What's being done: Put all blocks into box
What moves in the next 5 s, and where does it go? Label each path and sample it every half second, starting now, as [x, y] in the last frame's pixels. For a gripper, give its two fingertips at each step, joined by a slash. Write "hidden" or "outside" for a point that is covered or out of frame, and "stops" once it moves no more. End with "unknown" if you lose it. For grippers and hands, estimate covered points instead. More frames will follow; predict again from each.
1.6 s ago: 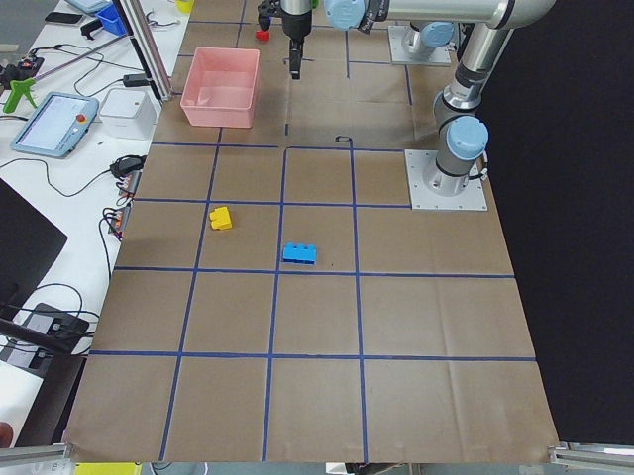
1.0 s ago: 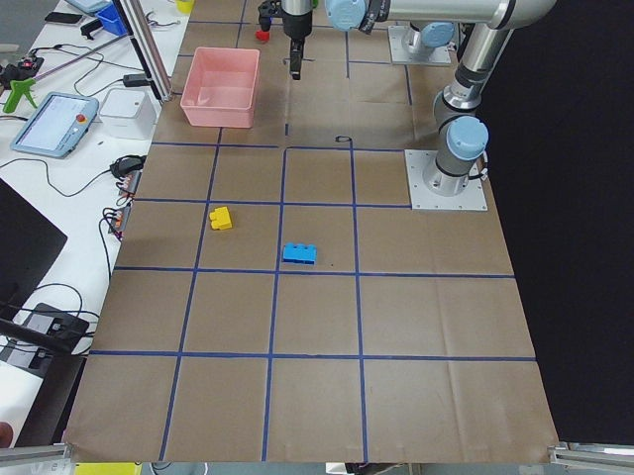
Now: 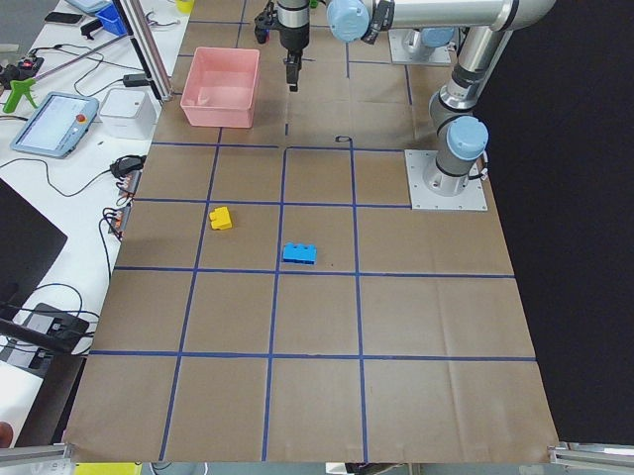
robot's left gripper: [294, 92]/[298, 71] [290, 147]/[296, 122] [293, 217]/[301, 189] [296, 233]/[300, 204] [295, 248]/[297, 219] [292, 261]/[295, 234] [287, 265]/[290, 239] [287, 265]/[290, 239] [289, 265]/[292, 239] [292, 262]/[294, 242] [297, 259]/[299, 243]
robot's right gripper: outside outside outside outside outside outside outside outside outside outside [312, 1]/outside

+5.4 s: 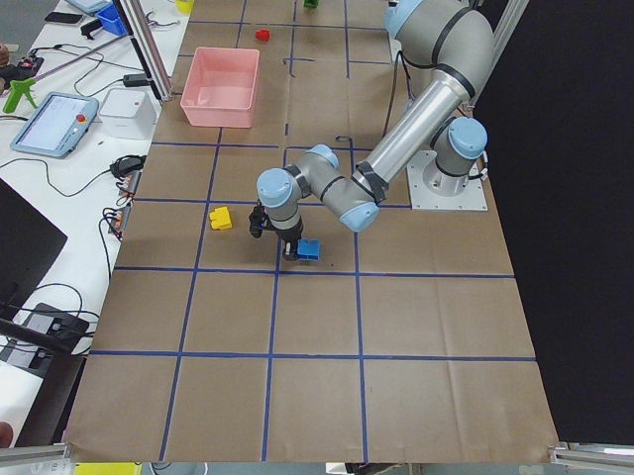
blue block: [303, 249] [277, 218] [246, 157] [230, 111] [217, 78] [220, 97] [222, 108] [222, 108] hidden hidden hidden
green block: [311, 2] [311, 2] hidden hidden hidden hidden hidden [233, 88] hidden hidden hidden
robot's left gripper: [295, 256]/[298, 239] [268, 227]/[273, 210] [235, 162]/[240, 145] [216, 101]/[220, 86] [210, 81]/[212, 67] [209, 93]/[211, 80] [209, 91]/[211, 73] [204, 92]/[207, 70] [199, 129]/[205, 104] [202, 176]/[216, 150] [199, 179]/[226, 161]
robot's right gripper: [312, 2]/outside outside outside outside outside [238, 20]/[229, 17] [234, 46]/[224, 45] [237, 49]/[224, 47] [239, 41]/[225, 38] [245, 17]/[237, 9] [256, 20]/[257, 6]

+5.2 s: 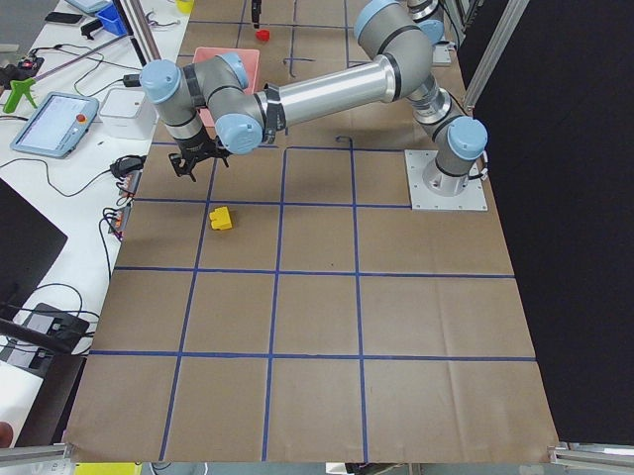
yellow block: [220, 219] [220, 219] [220, 219] [220, 219] [220, 219] [220, 219] [220, 219] [216, 209] [207, 185] [197, 161] [205, 120]
red block: [263, 35] [263, 35] [263, 35] [259, 32] [244, 22] [230, 19] [221, 54] [216, 75] hidden hidden hidden
robot's left gripper: [197, 179]/[226, 165] [193, 188]/[223, 181] [204, 205]/[232, 200] [211, 211]/[238, 205] [210, 216]/[237, 211] [209, 218]/[236, 214] [210, 220]/[234, 215] [210, 219]/[228, 216] [192, 205]/[211, 200] [187, 167]/[204, 157] [198, 124]/[207, 112]
robot's right gripper: [258, 26]/[260, 12] [264, 34]/[267, 22] [265, 39]/[268, 27] [268, 37]/[270, 32] [257, 14]/[258, 9] [234, 25]/[234, 22] [218, 67]/[219, 64] [224, 74]/[228, 68] [230, 49]/[235, 43] [263, 7]/outside outside

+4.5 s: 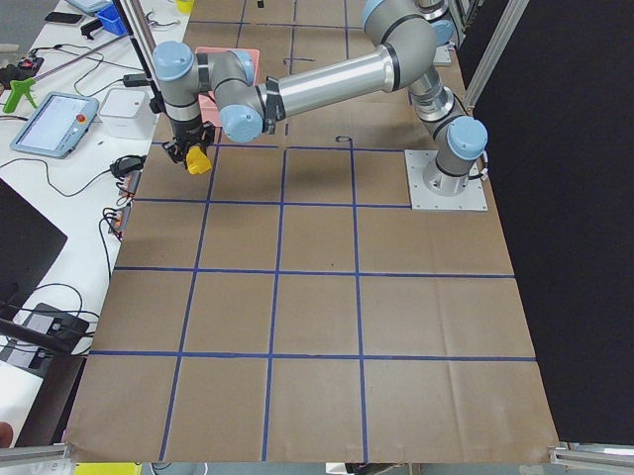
yellow block: [197, 160] [205, 119] [213, 79] [221, 79] [230, 83] [240, 91] stops
robot's left gripper: [187, 166]/[204, 156] [198, 123]/[207, 111] [211, 85]/[213, 72] [219, 83]/[220, 72] [225, 90]/[226, 77] [221, 81]/[223, 63] [229, 71]/[234, 51] [271, 75]/[276, 54] [295, 80]/[300, 60] stops
robot's right gripper: [264, 6]/outside outside outside stops

